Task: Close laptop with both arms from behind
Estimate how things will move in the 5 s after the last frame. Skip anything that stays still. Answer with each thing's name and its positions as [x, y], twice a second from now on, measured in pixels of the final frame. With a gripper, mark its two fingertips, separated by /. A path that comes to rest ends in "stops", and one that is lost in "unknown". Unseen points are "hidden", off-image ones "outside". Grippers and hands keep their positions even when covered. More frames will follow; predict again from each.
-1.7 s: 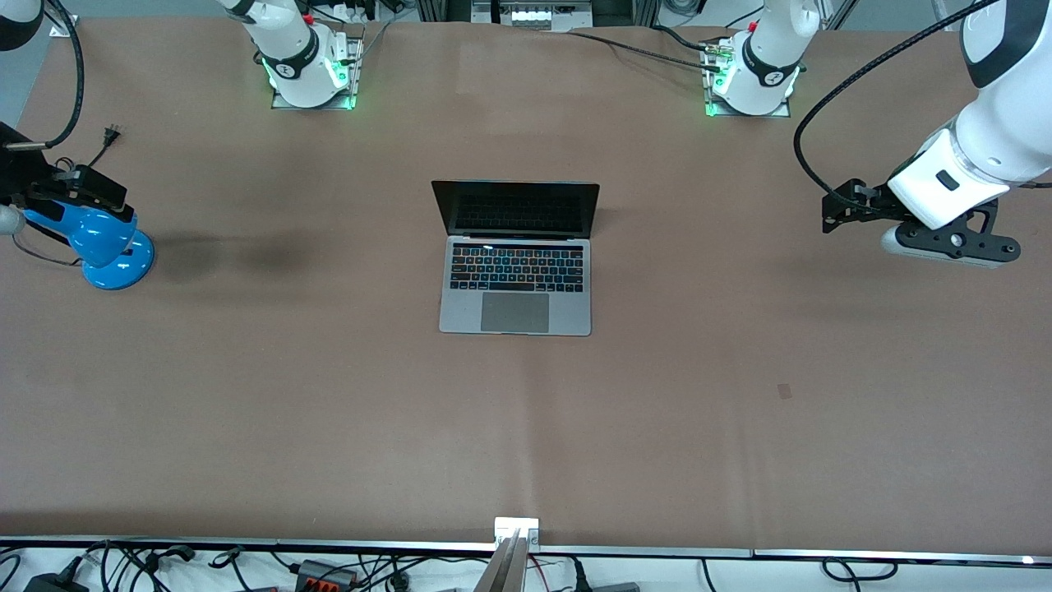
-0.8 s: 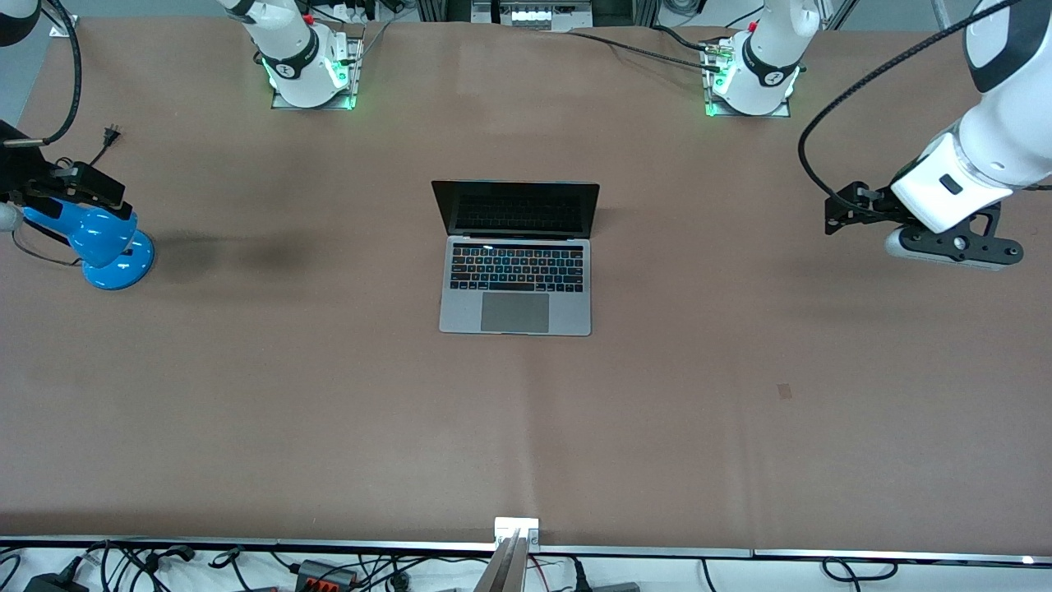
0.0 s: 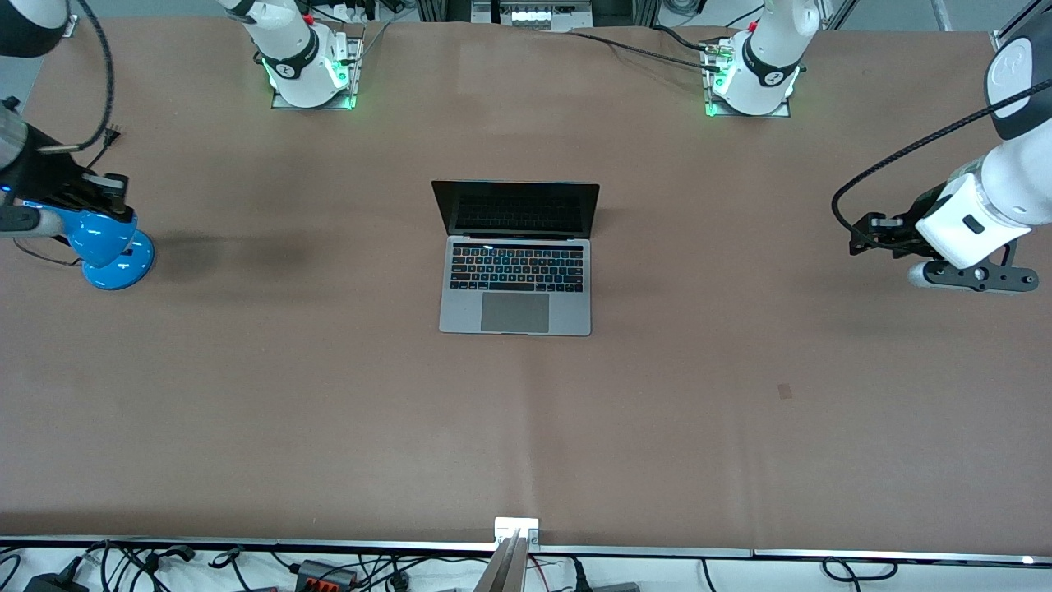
silver laptop: [516, 258] [516, 258] [516, 258] [516, 258] [516, 258] [516, 258] [516, 258] [516, 265] [516, 274] [516, 281] [516, 286]
robot's left gripper: [851, 248]/[892, 252] [820, 217]/[821, 217] [731, 165]/[732, 165] [662, 137]/[663, 137] [629, 133]/[629, 133] [600, 138]/[601, 138] [591, 148]/[591, 148] [577, 173]/[578, 173] [579, 198]/[580, 198] [569, 223]/[570, 224] [570, 245]/[570, 245]
robot's right gripper: [131, 218]/[132, 218] [205, 227]/[206, 227] [291, 216]/[292, 216] [379, 175]/[379, 175] [426, 176]/[426, 175] [432, 164]/[433, 164] [452, 176]/[452, 176] [455, 187]/[456, 187] [463, 209]/[463, 209] [454, 230]/[455, 230] [454, 269]/[454, 269]

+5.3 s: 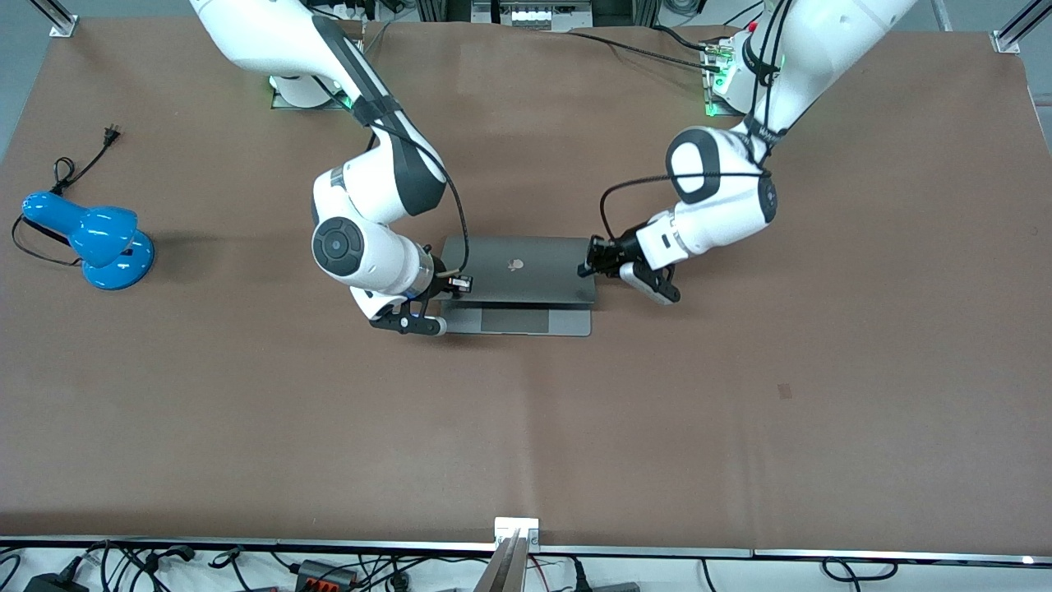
robot's left gripper: [577, 272]/[578, 272] [569, 299]/[569, 299] [573, 306]/[574, 306] [573, 308]/[573, 308] [573, 308]/[573, 308] [584, 321]/[584, 321] [595, 322]/[595, 323] [660, 330]/[660, 330] [733, 301]/[734, 301] [794, 260]/[812, 267] [827, 221]/[886, 236]
robot's right gripper: [456, 289]/[457, 289] [458, 305]/[458, 305] [458, 313]/[459, 313] [460, 316]/[461, 316] [462, 318]/[463, 318] [460, 323]/[461, 323] [410, 325]/[411, 325] [328, 309]/[329, 309] [248, 309]/[284, 311] [170, 305]/[225, 312] [134, 303]/[191, 312]

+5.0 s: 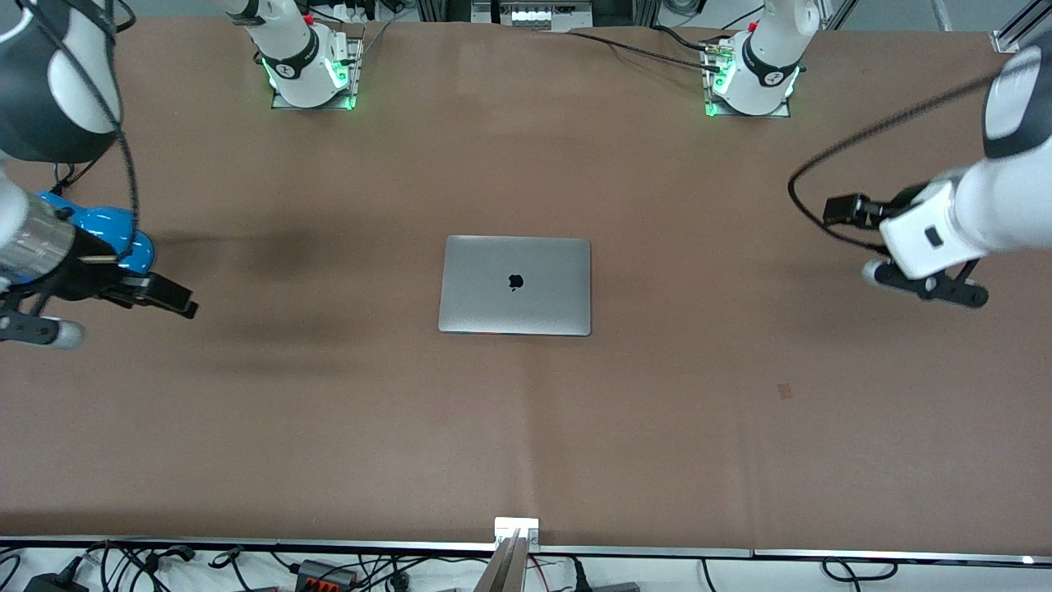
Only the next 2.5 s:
robot's left gripper: [827, 221]/[886, 236] [838, 199]/[902, 210] [876, 223]/[944, 226] [899, 226]/[968, 224] [901, 202]/[970, 199] [907, 195]/[976, 192]
robot's right gripper: [134, 303]/[191, 312] [35, 286]/[96, 295] [49, 269]/[113, 273] [68, 219]/[130, 222] [71, 211]/[133, 214] [72, 206]/[134, 209]

